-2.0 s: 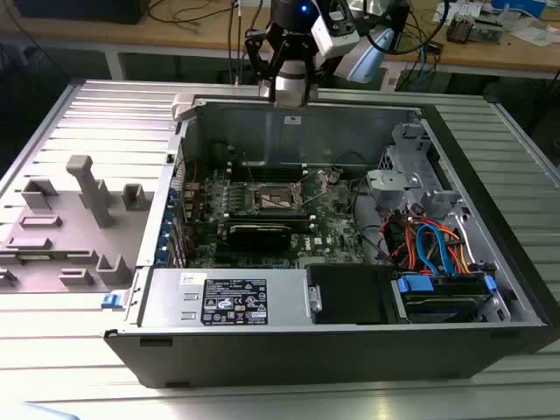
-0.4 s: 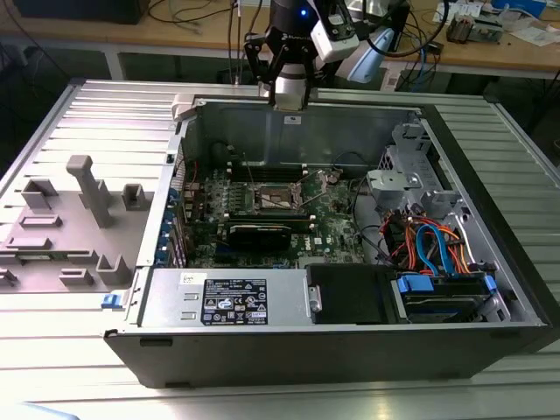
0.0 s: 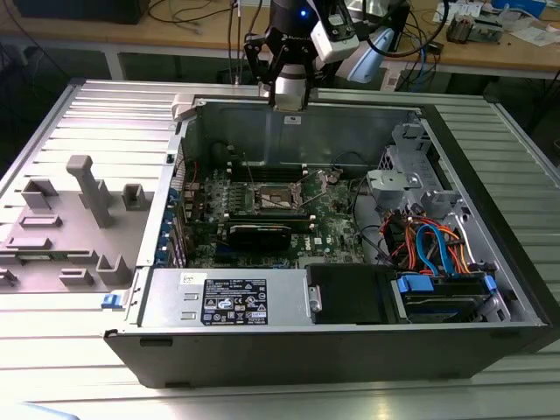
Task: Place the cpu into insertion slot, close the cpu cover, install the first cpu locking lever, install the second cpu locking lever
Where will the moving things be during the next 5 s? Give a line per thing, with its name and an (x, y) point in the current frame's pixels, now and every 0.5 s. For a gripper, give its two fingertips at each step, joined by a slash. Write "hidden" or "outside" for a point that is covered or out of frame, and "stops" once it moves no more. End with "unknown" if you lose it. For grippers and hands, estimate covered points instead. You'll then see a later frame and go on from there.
square silver CPU: (289, 102) (289, 103) (289, 103) (289, 104) (288, 107) (287, 110) (286, 113) (285, 116) (285, 116) (285, 118) (284, 122)
gripper: (301, 106)/(273, 105) (301, 106)/(273, 105) (301, 107)/(273, 105) (302, 108)/(274, 107) (301, 111)/(273, 109) (300, 114)/(272, 113) (299, 118)/(271, 117) (298, 120)/(270, 120) (298, 120)/(270, 120) (298, 122)/(270, 121) (297, 126)/(269, 125)

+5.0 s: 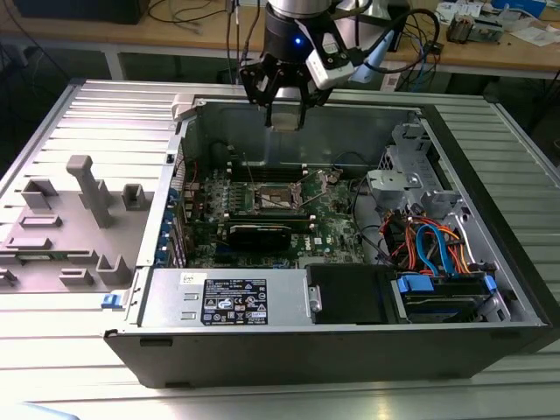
square silver CPU: (284, 122) (284, 126) (283, 130) (283, 134) (283, 136) (282, 138) (282, 141) (282, 143) stops
gripper: (297, 126)/(269, 125) (297, 130)/(269, 130) (296, 135)/(268, 135) (296, 138)/(268, 138) (296, 139)/(268, 138) (295, 142)/(268, 141) (295, 145)/(268, 144) (295, 146)/(268, 145) (294, 148)/(268, 148) stops

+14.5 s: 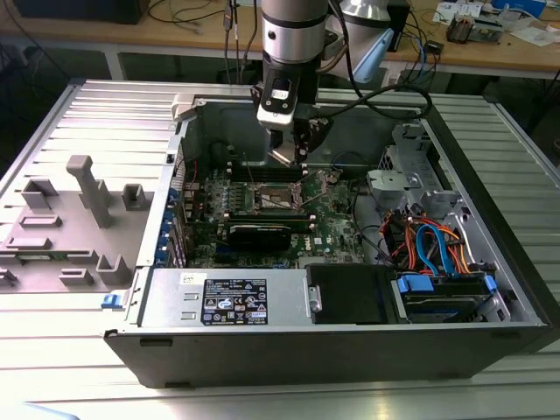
gripper: (298, 162)/(278, 149) (298, 163)/(280, 149) (298, 164)/(281, 149) (297, 165)/(282, 149) (297, 166)/(283, 149) (296, 167)/(284, 150) (295, 168)/(286, 150) (295, 169)/(287, 151) (293, 170)/(289, 152) (292, 171)/(289, 153) (286, 172)/(284, 154)

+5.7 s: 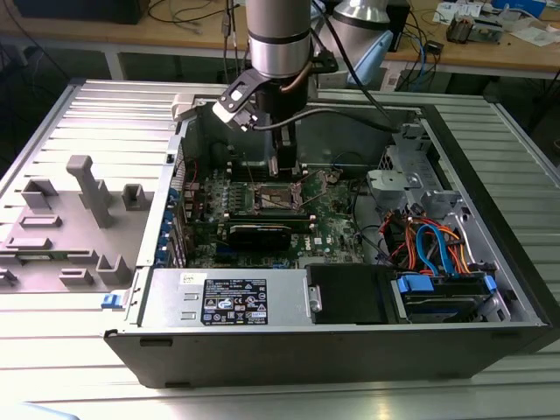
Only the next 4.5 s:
square silver CPU: (280, 166) (280, 170) (281, 173) (281, 176) (281, 179) (280, 182) (280, 185) (280, 187) stops
gripper: (284, 178)/(282, 160) (284, 181)/(281, 163) (284, 184)/(281, 166) (283, 189)/(281, 171) (283, 191)/(280, 173) (283, 194)/(280, 176) (282, 198)/(280, 181) stops

